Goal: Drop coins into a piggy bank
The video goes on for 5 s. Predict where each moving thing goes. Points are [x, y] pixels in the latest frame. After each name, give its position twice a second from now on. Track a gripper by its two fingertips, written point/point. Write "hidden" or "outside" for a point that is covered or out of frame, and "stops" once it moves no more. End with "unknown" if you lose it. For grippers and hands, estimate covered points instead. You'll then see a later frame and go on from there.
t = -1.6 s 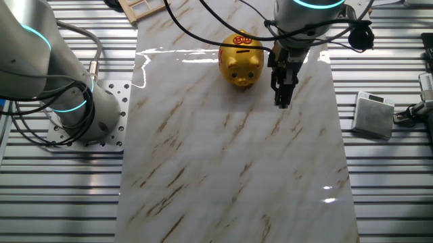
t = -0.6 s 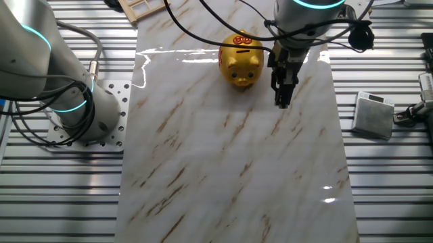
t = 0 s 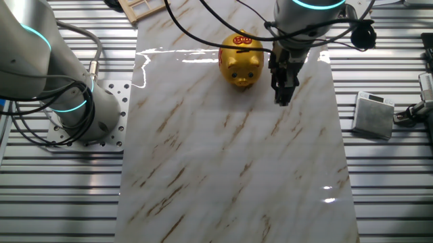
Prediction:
gripper: [274, 69]/[279, 104] [273, 81]/[277, 96] [275, 88]/[275, 89] [275, 89]/[275, 89] [274, 89]/[274, 89] [274, 89]/[274, 89] [275, 89]/[275, 89] [275, 89]/[275, 89] [275, 89]/[275, 89] [276, 87]/[276, 87] [287, 78]/[287, 78]

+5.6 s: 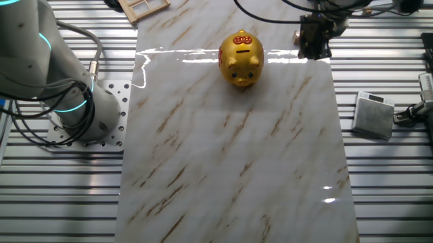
gripper: [300, 58]/[300, 58] [301, 55]/[301, 55] [301, 55]/[301, 55] [301, 55]/[301, 55] [303, 50]/[303, 50] [301, 47]/[301, 47] [300, 38]/[300, 38] [300, 35]/[300, 35] stops

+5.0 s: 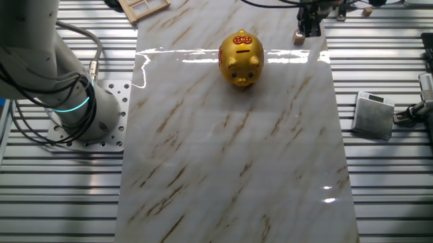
gripper: [300, 35]/[300, 35] [303, 36]/[303, 36] [304, 35]/[304, 35] [302, 30]/[303, 39] [300, 30]/[301, 42] [300, 32]/[301, 43] stops

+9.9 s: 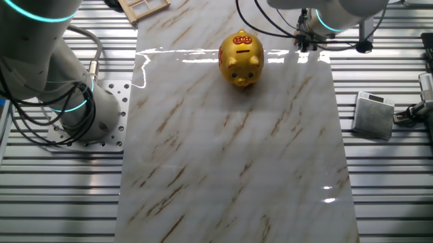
gripper: [298, 34]/[299, 47] [298, 37]/[298, 43] [298, 37]/[298, 43] [298, 37]/[298, 43] [298, 37]/[299, 43] [299, 38]/[299, 41] [299, 36]/[299, 36] [297, 32]/[297, 33] [298, 29]/[298, 29] stops

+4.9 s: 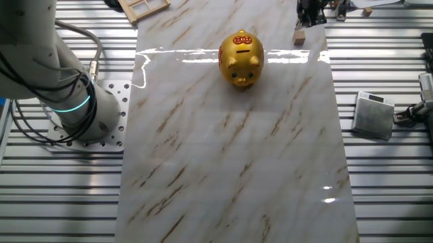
small metal coin: [298, 28] [298, 28] [298, 28] [279, 38] [269, 43] [258, 47] [252, 48] [248, 49] stops
gripper: [298, 29]/[298, 29] [298, 29]/[298, 29] [298, 29]/[298, 29] [278, 39]/[278, 39] [269, 43]/[269, 43] [259, 47]/[259, 47] [252, 48]/[252, 49] [248, 49]/[248, 49] stops

